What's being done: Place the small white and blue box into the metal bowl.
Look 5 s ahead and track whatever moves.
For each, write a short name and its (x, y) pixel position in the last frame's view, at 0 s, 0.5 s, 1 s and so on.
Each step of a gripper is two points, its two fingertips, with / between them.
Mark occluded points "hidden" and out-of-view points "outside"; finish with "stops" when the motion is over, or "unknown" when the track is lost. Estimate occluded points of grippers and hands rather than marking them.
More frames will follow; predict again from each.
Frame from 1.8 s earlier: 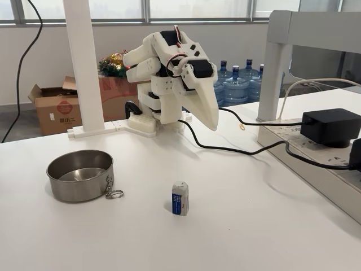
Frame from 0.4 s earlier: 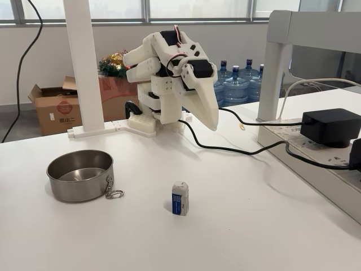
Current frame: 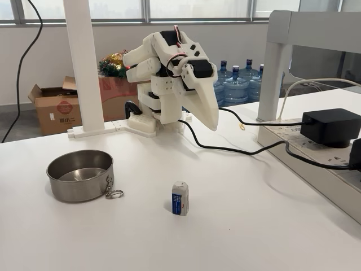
gripper: (212, 127)/(212, 127) (212, 127)/(212, 127) (212, 127)/(212, 127) (212, 127)/(212, 127) (207, 131)/(207, 131) (206, 125)/(206, 125) (174, 145)/(174, 145) (178, 155)/(177, 155) (179, 164)/(178, 164) (187, 169)/(161, 172) (189, 178)/(162, 181)

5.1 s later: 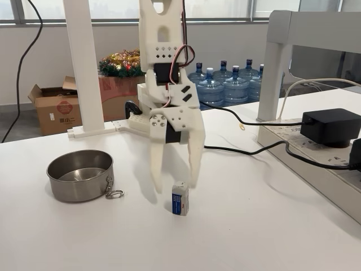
small white and blue box: (180, 199) (180, 199) (180, 199) (180, 199) (180, 199) (179, 198) (171, 187) (143, 181) (112, 176) (92, 178) (93, 177)
gripper: (194, 178)/(167, 182) (195, 185)/(163, 190) (197, 191)/(162, 197) (197, 192)/(162, 197) (199, 201)/(176, 204) (188, 201)/(178, 202) (182, 195)/(175, 195) (120, 141)/(114, 141) (77, 133)/(71, 132) (78, 129)/(68, 127) (164, 113)/(164, 113)

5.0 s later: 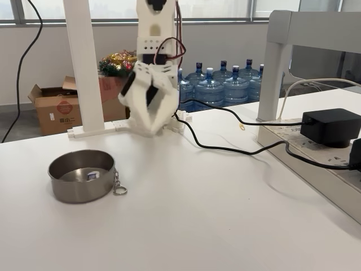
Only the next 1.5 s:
gripper: (164, 113)/(164, 113) (248, 86)/(248, 86) (214, 125)/(215, 125) (212, 126)/(212, 126)

